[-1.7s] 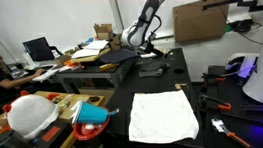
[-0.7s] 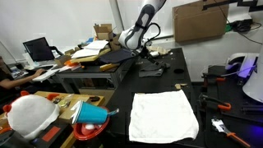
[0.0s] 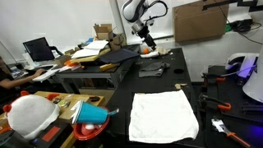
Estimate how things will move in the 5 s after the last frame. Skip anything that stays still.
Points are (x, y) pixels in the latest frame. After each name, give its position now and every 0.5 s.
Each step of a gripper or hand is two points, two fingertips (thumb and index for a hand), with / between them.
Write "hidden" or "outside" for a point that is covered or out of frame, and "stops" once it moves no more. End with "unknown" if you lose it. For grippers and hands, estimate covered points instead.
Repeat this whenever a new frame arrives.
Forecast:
gripper: (155, 47)/(155, 50) (155, 49)/(155, 53) (154, 57)/(154, 62) (154, 65)/(157, 70) (155, 64)/(159, 69) (157, 66)/(160, 69) (158, 68)/(159, 68) (158, 63)/(158, 63) (157, 59)/(157, 59) (155, 64)/(155, 64) (156, 68)/(157, 69)

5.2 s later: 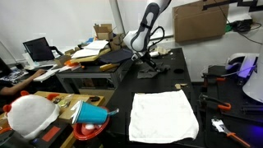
gripper: (157, 70)/(157, 70) (156, 72)/(157, 72) (157, 63)/(160, 65) (158, 59)/(163, 62) (157, 65)/(160, 69) (157, 70)/(159, 73) (157, 70)/(157, 70) (155, 63)/(155, 63) (147, 56)/(147, 59) (150, 55)/(149, 62) (154, 61)/(152, 62)

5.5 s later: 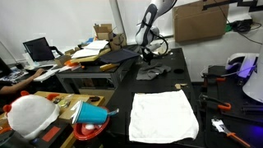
gripper: (150, 64)/(150, 64) (150, 66)/(150, 66) (148, 64)/(148, 64) (142, 64)/(142, 64) (141, 67)/(139, 69) (145, 67)/(141, 71) (152, 69)/(148, 71) (152, 68)/(149, 71) (152, 71)/(150, 73) (151, 71)/(150, 72) (150, 71)/(150, 71)

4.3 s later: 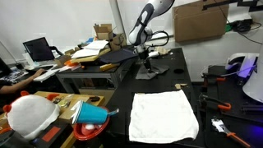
gripper: (151, 71)/(151, 73) (150, 71)/(150, 71) (148, 71)/(148, 71) (153, 69)/(153, 69) (157, 70)/(157, 70) (163, 73)/(164, 73) (163, 73)/(171, 71) (153, 69)/(161, 68) (149, 73)/(151, 73) (146, 75)/(147, 75) (144, 78)/(144, 78)

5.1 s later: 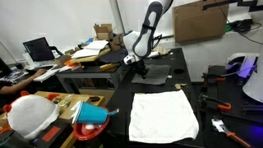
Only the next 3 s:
human hand on the right: (42, 71)/(46, 70) (42, 71)/(46, 70) (42, 71)/(46, 70) (42, 71)/(46, 70) (42, 71)/(46, 70) (42, 71)/(46, 70) (39, 67)/(43, 65)
gripper: (144, 78)/(144, 78) (146, 81)/(146, 81) (150, 77)/(150, 77) (154, 62)/(159, 62) (160, 50)/(166, 51) (160, 50)/(161, 54) (161, 46)/(156, 50)

